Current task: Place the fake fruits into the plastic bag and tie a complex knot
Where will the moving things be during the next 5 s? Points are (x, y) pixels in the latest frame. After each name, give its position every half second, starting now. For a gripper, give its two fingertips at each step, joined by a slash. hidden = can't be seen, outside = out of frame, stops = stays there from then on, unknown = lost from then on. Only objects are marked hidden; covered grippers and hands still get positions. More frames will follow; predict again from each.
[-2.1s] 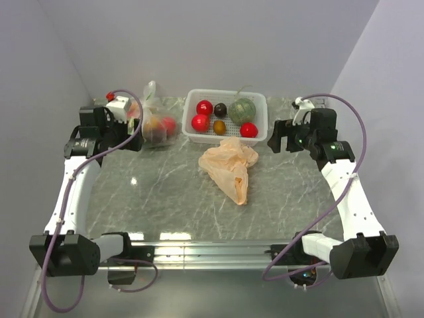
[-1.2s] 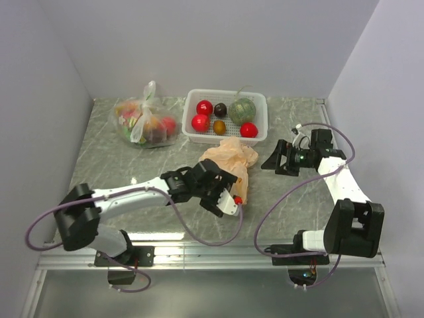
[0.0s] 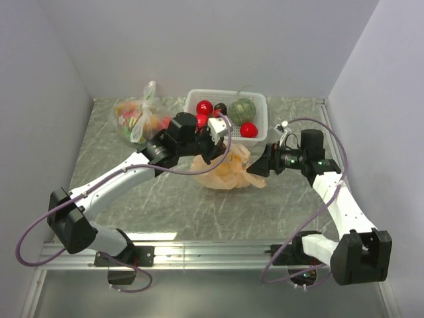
pale orange plastic bag: (225, 167) (217, 157) (215, 161) (205, 173) (207, 162) (200, 162) (197, 163) (200, 169) (207, 177) stops
robot's left gripper: (228, 150)/(228, 150) (207, 128)/(207, 128) (185, 140)/(185, 140) (194, 151)/(194, 151) (192, 142)/(192, 142) (193, 142)/(193, 142) (176, 138)/(176, 138) (155, 151)/(155, 151) (161, 162)/(173, 173) (176, 155)/(188, 167) (173, 158)/(173, 158)
robot's right gripper: (247, 169)/(256, 166) (253, 171)/(253, 171) (256, 163)/(265, 157) (235, 151)/(236, 150) (217, 143)/(217, 143) (199, 163)/(199, 163) (197, 182)/(212, 176) (221, 180)/(237, 169) (211, 174)/(222, 159) (209, 175)/(219, 161) (225, 195)/(230, 176)

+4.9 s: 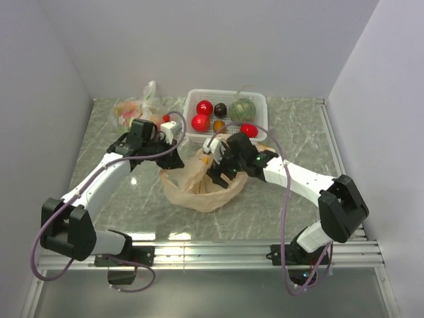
pale orange plastic bag: (208, 178) (204, 174) (205, 180) (198, 180) stops
green melon with stem: (242, 111) (242, 111) (242, 111) (242, 111) (242, 111) (242, 111) (242, 111) (242, 111) (239, 111) (242, 97) (243, 93)
robot's left gripper: (183, 165)/(183, 165) (165, 154)/(165, 154) (169, 162)/(169, 162) (157, 163)/(157, 163) (156, 163)/(156, 163) (157, 162)/(157, 162) (157, 163)/(157, 163) (157, 164)/(157, 164) (157, 164)/(157, 164) stops
robot's right gripper: (213, 183)/(221, 165) (224, 194)/(227, 173) (197, 187)/(197, 164) (225, 94)/(242, 88) (241, 95)/(258, 96) (241, 84)/(254, 88) (239, 84)/(249, 89) (238, 85)/(244, 87) (239, 85)/(239, 85) (244, 60)/(244, 60) (244, 58)/(244, 58)

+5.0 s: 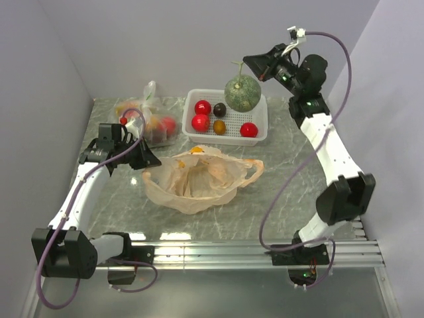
green melon with stem: (242, 93) (221, 138) (208, 168) (210, 180) (206, 184) stops
red and yellow apple: (248, 131) (248, 131) (248, 131) (248, 131) hidden (248, 131) (248, 131) (247, 131) (246, 132) (233, 139) (218, 148)
robot's left gripper: (160, 163)/(160, 163) (165, 162)/(165, 162) (168, 162)/(168, 162) (169, 163)/(169, 163) (160, 161)/(160, 161) (156, 163)/(156, 163) (156, 163)/(156, 163) (156, 163)/(156, 163) (156, 162)/(156, 162) (156, 160)/(156, 160) (158, 151)/(158, 151)
robot's right gripper: (244, 58)/(244, 58) (208, 115)/(208, 115) (192, 151)/(192, 151) (198, 168)/(198, 167) (200, 177)/(198, 152) (220, 95)/(233, 85) (234, 118)/(250, 114) (237, 132)/(253, 127) (237, 133)/(250, 130) (232, 99)/(246, 96) (200, 153)/(205, 135)

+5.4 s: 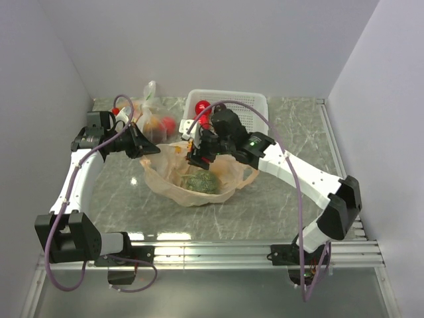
pale orange plastic bag: (195, 173) (192, 173) (180, 174) (178, 174) stops
white perforated basket: (226, 117) (226, 117) (226, 117) (226, 117) (230, 118) (231, 118) (231, 118) (231, 118) (267, 122) (282, 126) (282, 126)
green melon with stem: (203, 184) (201, 183) (197, 184) (193, 183) stops
red and yellow apple: (205, 157) (199, 162) (192, 166) stops
bright red round fruit: (200, 123) (200, 123) (201, 123) (201, 123) (209, 124) (207, 123) (207, 125) (209, 125) (244, 131) (261, 134) (261, 134)
red pomegranate: (203, 108) (203, 108) (203, 108) (203, 108) (208, 109) (209, 109) (208, 109) (208, 109) (243, 112) (258, 117) (257, 117)
dark purple fruit: (220, 110) (220, 110) (220, 110) (220, 110) (225, 111) (224, 111) (225, 111) (225, 111) (261, 114) (274, 120) (274, 121)
brown kiwi: hidden hidden (220, 127) (220, 127) (224, 128) (226, 129) (226, 129) (226, 129) (260, 132) (279, 137) (281, 138)
robot's left gripper: (160, 150)/(160, 150) (158, 150)/(158, 150) (136, 159)/(136, 159) (134, 161)/(134, 161) (133, 158)/(133, 158) (134, 155)/(134, 155) (134, 154)/(134, 154) (134, 154)/(134, 154) (135, 154)/(135, 154) (135, 153)/(135, 153) (137, 151)/(137, 151)
robot's right gripper: (188, 163)/(192, 144) (187, 166)/(191, 142) (200, 103)/(214, 85) (246, 111)/(263, 106) (274, 114)/(284, 111) (301, 132)/(314, 129) (257, 101)/(273, 100) (265, 122)/(272, 123) (303, 129)/(306, 130) (305, 129)/(325, 129) (257, 116)/(276, 111)

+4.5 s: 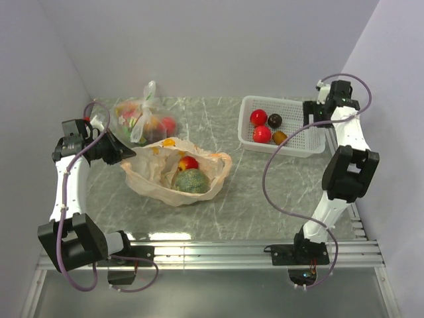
bright red round fruit: (262, 134) (261, 134) (260, 135) (260, 134) (262, 100) (229, 113) (197, 137) (175, 154) (172, 158) stops
robot's left gripper: (135, 153)/(135, 153) (138, 151)/(138, 151) (138, 150)/(138, 150) (138, 150)/(138, 150) (141, 151)/(141, 151) (144, 146)/(144, 146) stops
robot's right gripper: (303, 127)/(324, 127) (256, 118)/(275, 112) (251, 130)/(269, 127) (248, 139)/(264, 138) (254, 103)/(271, 99) (185, 159)/(190, 133) (177, 164)/(182, 140) (191, 118)/(207, 97) (240, 96)/(259, 96) (246, 100)/(264, 102) (247, 113)/(264, 116)

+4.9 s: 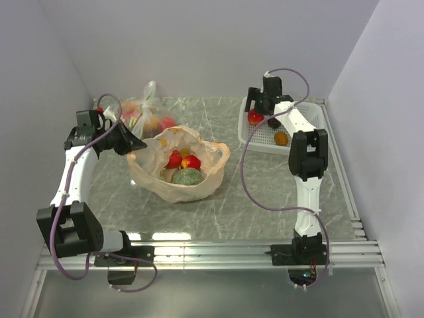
pale orange plastic bag: (178, 164) (178, 164) (178, 164) (178, 164) (178, 164) (179, 163) (181, 165) (183, 167) stops
red pomegranate: (256, 117) (255, 116) (256, 117) (255, 117) (257, 86) (203, 127) (197, 157) (206, 168) (215, 178) stops
robot's right gripper: (247, 110)/(264, 113) (248, 117)/(264, 122) (249, 112)/(265, 118) (249, 113)/(262, 119) (256, 91)/(270, 95) (194, 133)/(205, 114) (188, 157)/(198, 136) (194, 141)/(206, 120) (257, 103)/(277, 103) (270, 119)/(289, 120) (265, 114)/(283, 115)

